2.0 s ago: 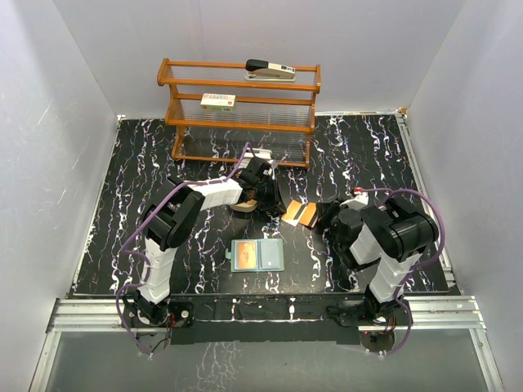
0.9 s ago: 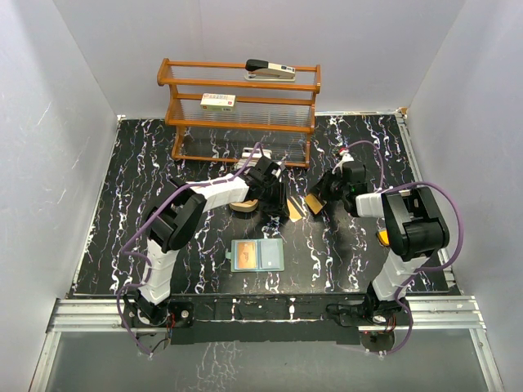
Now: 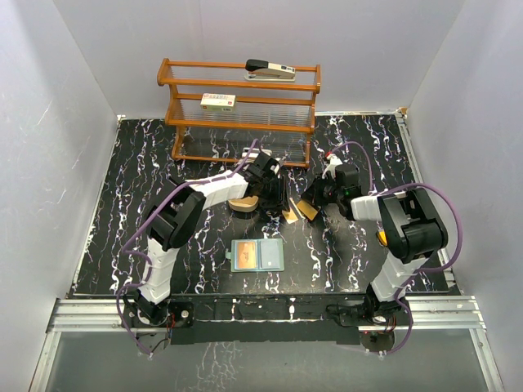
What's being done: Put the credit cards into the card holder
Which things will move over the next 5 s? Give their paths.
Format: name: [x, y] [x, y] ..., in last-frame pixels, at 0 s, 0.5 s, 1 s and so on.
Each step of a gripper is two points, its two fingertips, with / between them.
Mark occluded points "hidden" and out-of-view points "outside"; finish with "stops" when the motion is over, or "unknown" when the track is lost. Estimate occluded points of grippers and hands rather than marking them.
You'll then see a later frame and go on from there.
gold credit card: [308, 209] [308, 213] [308, 216] [309, 216] [312, 220] [308, 218] [305, 216] [304, 214] [301, 213] [298, 221] [306, 218]
robot's right gripper: [301, 196]/[303, 196] [300, 200]/[301, 200] [300, 202]/[301, 202] [303, 201]/[304, 202] [308, 205]/[309, 205] [305, 205]/[306, 205] [301, 201]/[302, 202] [300, 199]/[301, 200] [298, 197]/[299, 197] [294, 204]/[295, 204] [302, 193]/[303, 194]

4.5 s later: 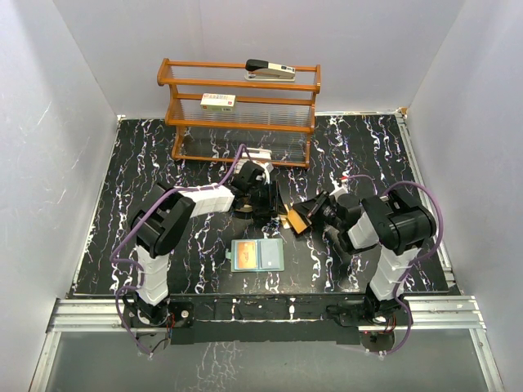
gold credit card: [297, 221] [307, 218] [314, 215] [308, 218] [306, 219] [307, 222] [303, 227] [309, 227] [304, 222] stops
robot's right gripper: [294, 204]/[295, 205] [303, 192]/[304, 192] [310, 200]/[311, 201] [301, 205]/[302, 205] [298, 204]/[299, 204] [299, 207]/[300, 207] [297, 211]/[297, 211] [304, 211]/[305, 212] [300, 207]/[301, 207] [297, 205]/[298, 206] [297, 200]/[298, 201]

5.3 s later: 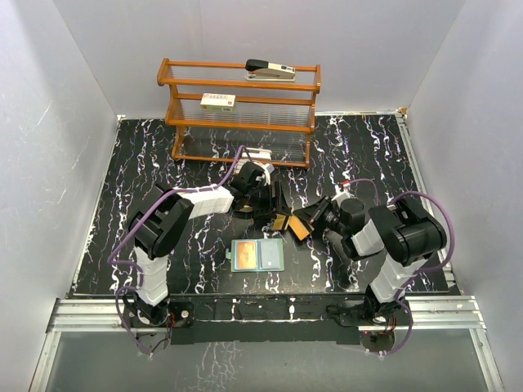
orange credit card with stripe: [282, 218] [281, 218] [280, 218] [278, 219] [274, 219] [271, 219] [269, 218] [267, 215] [267, 206] [260, 215] [248, 236]
gold credit card: [299, 227] [296, 226] [296, 226] [296, 225] [294, 223] [292, 220] [292, 221] [291, 222] [293, 217] [299, 224] [302, 241]
robot's left gripper: [276, 217]/[290, 214] [275, 217]/[289, 215] [276, 218]/[287, 216] [277, 216]/[285, 216] [274, 214]/[280, 214] [274, 212]/[278, 213] [271, 210]/[274, 210] [265, 209]/[266, 209] [264, 204]/[265, 204] [261, 207]/[262, 207] [244, 233]/[245, 233]
robot's right gripper: [295, 210]/[295, 211] [291, 209]/[292, 210] [291, 209]/[291, 210] [290, 208]/[290, 209] [288, 204]/[289, 205] [287, 203]/[288, 203] [287, 205]/[287, 206] [286, 206]/[287, 207] [287, 204]/[288, 205] [292, 205]/[293, 206] [291, 228]/[292, 228]

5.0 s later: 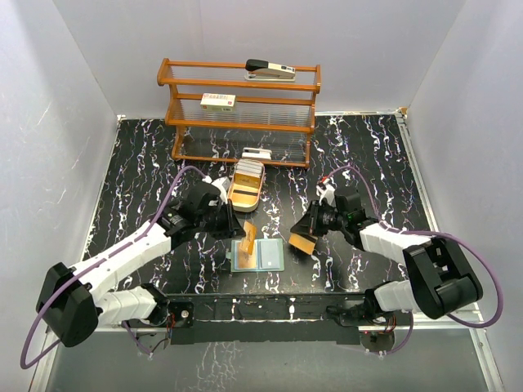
orange credit card with stripe: [247, 238] [249, 243] [252, 248] [254, 252] [254, 253] stops
gold credit card: [302, 243] [299, 245] [296, 248] [294, 251] [294, 254] stops
robot's left gripper: [244, 233]/[245, 233] [247, 238]/[247, 238] [247, 245]/[248, 245] [249, 247]/[250, 246] [249, 249]/[250, 249] [248, 249]/[249, 249] [250, 253]/[251, 252] [249, 252]/[250, 252] [254, 251]/[255, 251] stops
robot's right gripper: [291, 229]/[292, 229] [291, 225]/[292, 225] [282, 231]/[283, 231] [283, 240]/[284, 240] stops

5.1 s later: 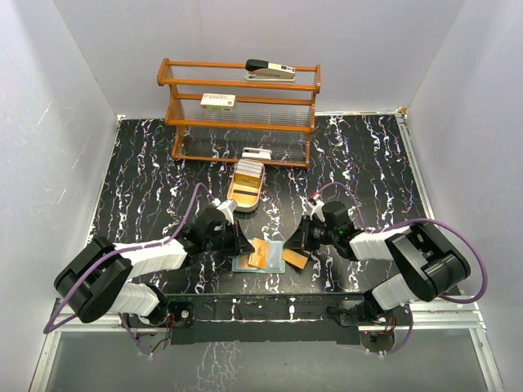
orange credit card with stripe: [258, 253] [261, 252] [263, 254] [264, 254] [266, 254] [270, 255] [273, 255] stops
robot's left gripper: [253, 249]/[254, 249] [255, 247]/[256, 247] [256, 251]/[257, 250] [251, 248]/[261, 244] [253, 249]/[263, 245] [260, 250]/[270, 246] [264, 252]/[274, 248] [257, 249]/[269, 246] [241, 251]/[250, 250] stops

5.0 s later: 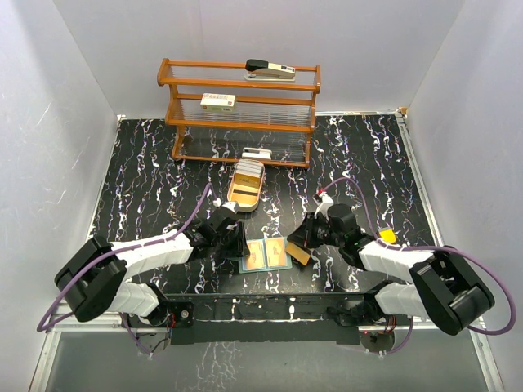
gold credit card: [298, 253] [298, 256] [297, 253] [290, 254] [286, 256] [286, 256] [288, 254] [294, 243] [294, 247] [293, 254] [293, 256]
robot's left gripper: [240, 253]/[249, 252] [241, 253]/[248, 252] [243, 253]/[250, 253] [246, 254]/[253, 253] [246, 255]/[254, 254] [245, 252]/[255, 250] [245, 253]/[252, 252] [245, 252]/[256, 251] [247, 250]/[260, 248] [248, 252]/[261, 250] [256, 251]/[268, 247]
robot's right gripper: [288, 237]/[289, 237] [288, 240]/[289, 240] [285, 238]/[286, 238] [278, 238]/[279, 239] [272, 241]/[273, 241] [273, 241]/[274, 241] [275, 240]/[276, 240] [285, 230]/[286, 230] [283, 233]/[284, 233] [282, 238]/[283, 238] [284, 243]/[285, 243]

